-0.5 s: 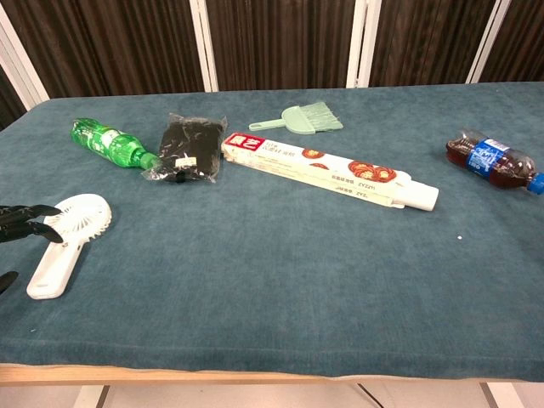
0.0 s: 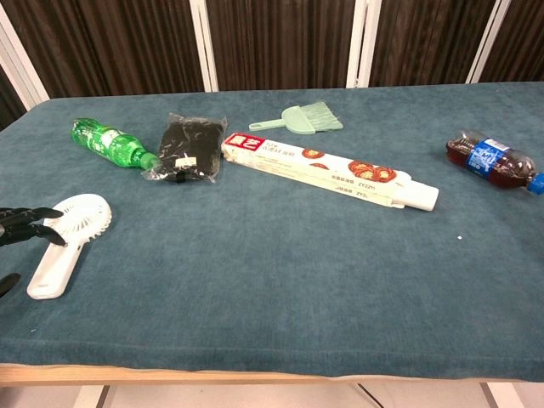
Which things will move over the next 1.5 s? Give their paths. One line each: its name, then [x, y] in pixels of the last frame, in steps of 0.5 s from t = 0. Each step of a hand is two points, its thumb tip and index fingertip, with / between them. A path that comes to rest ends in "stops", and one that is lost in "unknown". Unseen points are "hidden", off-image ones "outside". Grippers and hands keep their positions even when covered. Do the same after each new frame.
black robot hand: [20, 275]/[65, 244] [20, 277]/[67, 243] [15, 261]/[62, 225] [0, 208]/[40, 152]

